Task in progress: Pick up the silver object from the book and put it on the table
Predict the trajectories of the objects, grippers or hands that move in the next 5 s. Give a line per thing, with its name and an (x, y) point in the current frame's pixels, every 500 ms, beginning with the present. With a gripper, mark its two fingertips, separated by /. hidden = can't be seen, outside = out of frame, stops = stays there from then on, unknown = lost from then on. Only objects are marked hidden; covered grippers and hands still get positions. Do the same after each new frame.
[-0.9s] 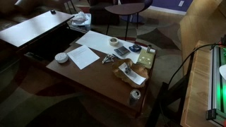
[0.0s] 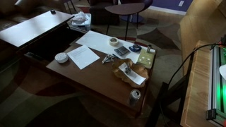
gripper: outside outside outside (165, 19)/(152, 20) (164, 21)/(152, 22) (158, 24)/(147, 25) (160, 35)/(150, 37) (161, 36)/(151, 39) (158, 39)/(150, 41) (156, 43)/(148, 44) (153, 44)/(146, 46)

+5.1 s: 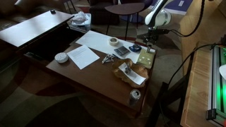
small silver cylinder: (149, 49) (150, 49) (153, 51) (151, 53) (150, 55) (135, 56) (133, 57) (134, 58) (135, 59) stops
gripper: (153, 45)/(146, 46) (152, 47)/(149, 48) (155, 48)/(152, 49) (152, 51)/(150, 53) (152, 52)/(150, 53) (135, 54)/(134, 56) (133, 50)/(131, 53) (139, 55)/(137, 57) (136, 56)/(134, 58) (136, 57)/(135, 59) (136, 59)/(134, 61)

